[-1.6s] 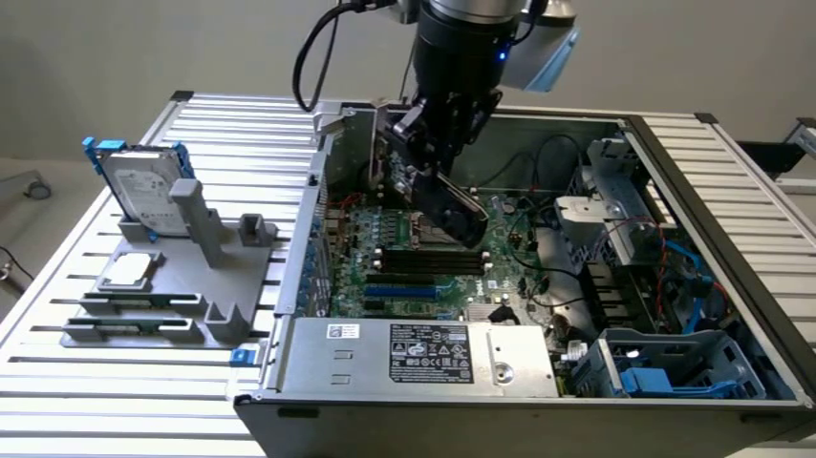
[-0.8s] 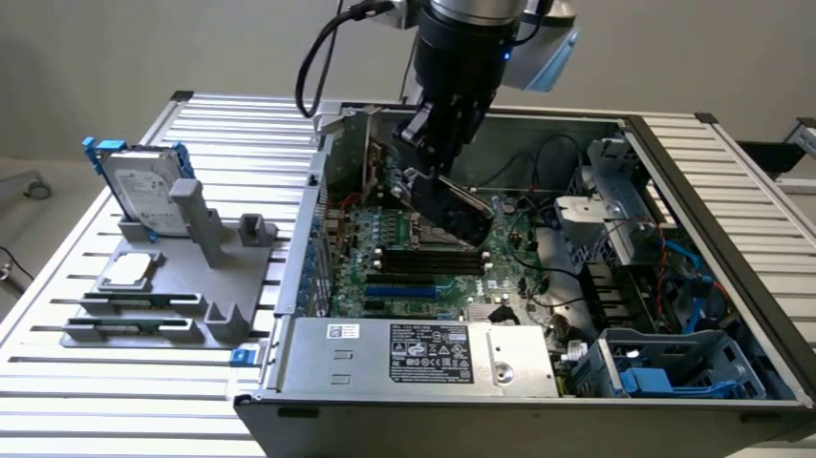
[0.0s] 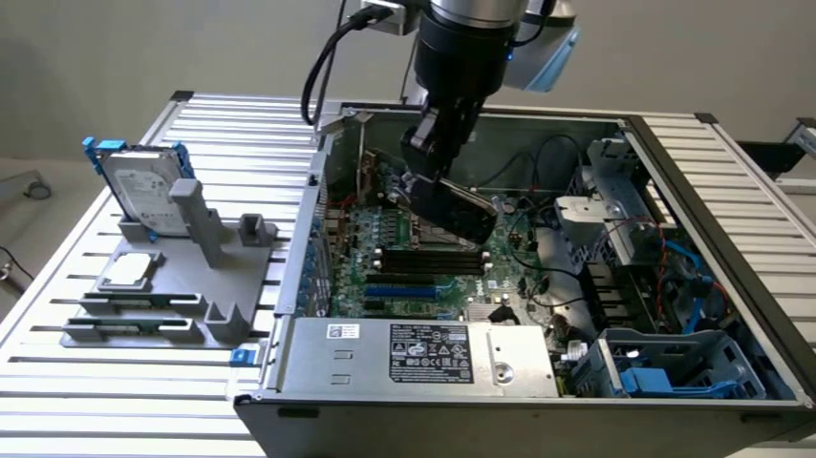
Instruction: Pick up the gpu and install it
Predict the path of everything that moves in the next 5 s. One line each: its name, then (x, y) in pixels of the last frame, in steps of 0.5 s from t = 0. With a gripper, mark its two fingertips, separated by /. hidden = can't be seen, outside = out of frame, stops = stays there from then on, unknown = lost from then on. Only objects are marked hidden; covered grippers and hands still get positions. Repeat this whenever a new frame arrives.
graphics card with black cooler: (426, 196) (425, 198) (424, 199) (423, 200) (422, 201) (422, 202) (423, 204) (424, 205) (424, 207) (425, 212) (425, 217)
gripper: (434, 183)/(427, 192) (433, 186)/(427, 195) (432, 189)/(428, 198) (431, 190)/(428, 200) (431, 191)/(428, 201) (430, 191)/(428, 201) (430, 190)/(428, 200) (430, 192)/(429, 203) (432, 195)/(432, 205) (432, 201)/(433, 212) (431, 207)/(432, 218)

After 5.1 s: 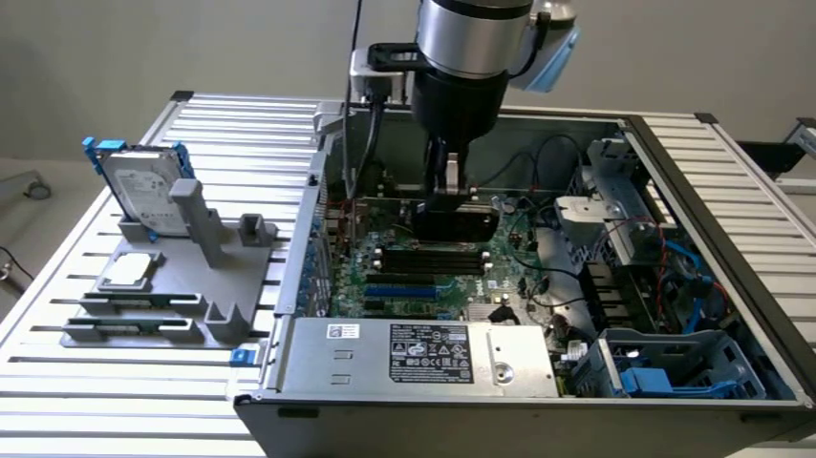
graphics card with black cooler: (425, 218) (420, 223) (417, 228) (416, 232) (413, 237) (410, 242) (408, 246) (406, 249) (404, 253) (402, 256) (401, 259)
gripper: (431, 207)/(432, 218) (424, 212)/(426, 224) (424, 215)/(425, 227) (422, 220)/(424, 232) (418, 227)/(419, 239) (417, 232)/(418, 244) (413, 236)/(414, 248) (411, 238)/(412, 250) (411, 241)/(411, 253) (410, 245)/(410, 257) (409, 249)/(410, 261)

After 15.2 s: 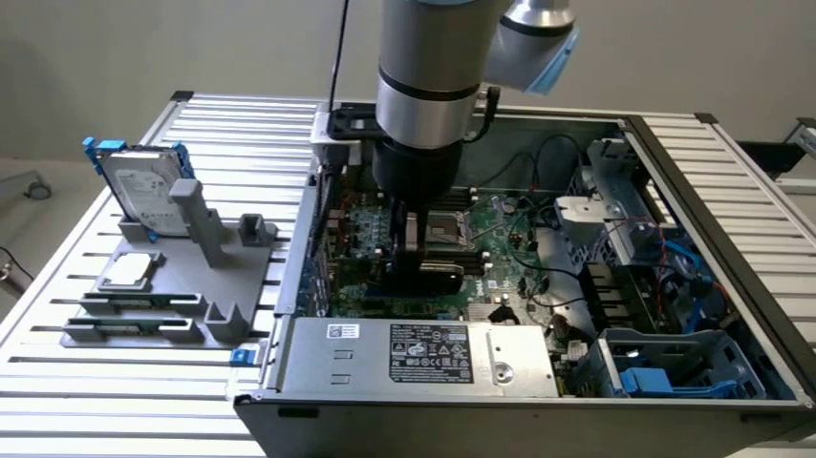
gripper: (400, 244)/(401, 271) (399, 234)/(400, 260) (399, 242)/(399, 252) (399, 246)/(399, 247) (399, 246)/(399, 247) (399, 247)/(399, 247) (396, 249)/(396, 250) stops

